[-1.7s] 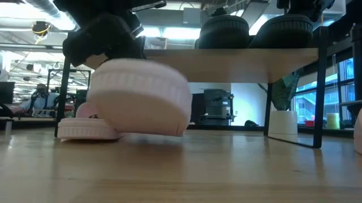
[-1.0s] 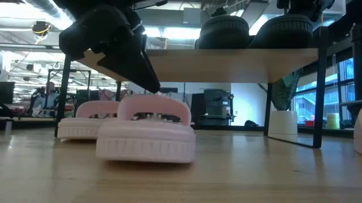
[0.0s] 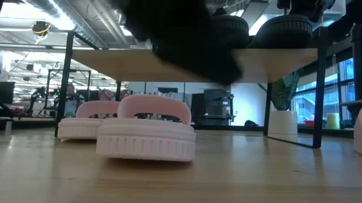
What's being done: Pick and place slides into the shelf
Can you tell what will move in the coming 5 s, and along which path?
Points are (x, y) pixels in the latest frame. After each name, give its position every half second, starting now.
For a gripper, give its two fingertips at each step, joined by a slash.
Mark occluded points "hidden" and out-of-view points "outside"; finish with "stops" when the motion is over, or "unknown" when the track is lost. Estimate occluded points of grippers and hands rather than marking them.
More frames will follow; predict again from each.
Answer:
pink slide sandal: (147, 130) (142, 130) (138, 130) (132, 131) (127, 131) (124, 130) (122, 128) stops
robot's left gripper: (228, 84)/(236, 78) (214, 123)/(223, 123) (186, 136)/(192, 139) (177, 137)/(186, 138) (155, 133)/(166, 133) (151, 127)/(164, 125) (182, 118)/(197, 114) (195, 111)/(208, 110) (225, 107)/(242, 93) (200, 66)/(215, 61) (184, 110)/(200, 112)
robot's right gripper: (278, 33)/(277, 42) (279, 34)/(278, 43) (280, 35)/(279, 43) (280, 35)/(279, 43) (280, 35)/(279, 43) (282, 36)/(281, 45) (282, 36)/(281, 45) (283, 37)/(281, 45) stops

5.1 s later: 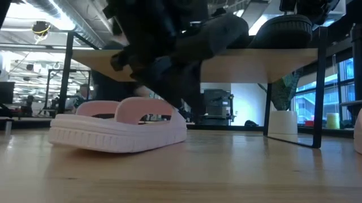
pink slide sandal: (122, 128) (123, 127) (123, 126) (123, 126) (123, 126) (123, 126) (123, 126) (122, 128) (127, 127) (134, 126) (139, 125)
black slide sandal: (223, 34) (218, 37) stops
black slide sandal: (282, 34) (275, 36) stops
robot's left gripper: (180, 107)/(195, 109) (174, 109)/(189, 111) (162, 79)/(173, 83) (116, 49)/(112, 54) (87, 56)/(74, 63) (81, 75)/(65, 85) (90, 107)/(76, 122) (88, 133)/(79, 144) (94, 134)/(93, 135) (111, 132)/(111, 132) (119, 132)/(119, 132)

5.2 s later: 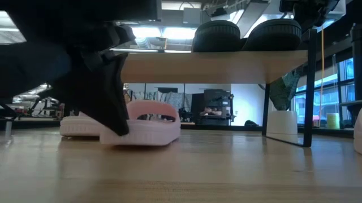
robot's left gripper: (125, 128)/(125, 128) (138, 123)/(138, 123) (146, 129)/(146, 129) (145, 133)/(145, 133) (127, 130)/(127, 130) (128, 129)/(126, 134) (143, 112)/(138, 127) (135, 104)/(131, 118) (135, 86)/(120, 84) (152, 84)/(154, 70) (146, 120)/(150, 122)

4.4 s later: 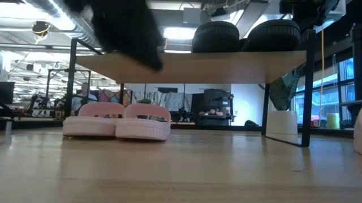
robot's left gripper: (158, 67)/(158, 46) (149, 109)/(154, 108) (135, 129)/(138, 137) (130, 129)/(132, 139) (124, 99)/(121, 94) outside outside outside outside outside outside
robot's right gripper: (282, 41)/(282, 48) (282, 41)/(282, 49) (281, 41)/(282, 49) (281, 41)/(282, 49) (281, 41)/(282, 49) (281, 41)/(281, 48) (287, 35)/(286, 45) (291, 14)/(293, 22) outside outside outside

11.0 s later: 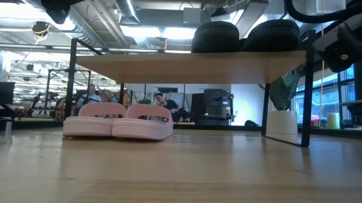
pink slide sandal: hidden hidden hidden hidden hidden (231, 76) (224, 100) (215, 132) stops
black slide sandal: (215, 38) (215, 38) (215, 38) hidden hidden hidden hidden (209, 36) (200, 36) stops
black slide sandal: (271, 37) (271, 37) (271, 37) hidden hidden hidden hidden (265, 41) stops
robot's left gripper: outside outside outside outside outside (84, 5)/outside stops
robot's right gripper: outside outside outside outside outside (209, 75)/(209, 74) (200, 91)/(201, 89) (202, 75)/(204, 76) (208, 25)/(212, 40) outside outside/(209, 50)

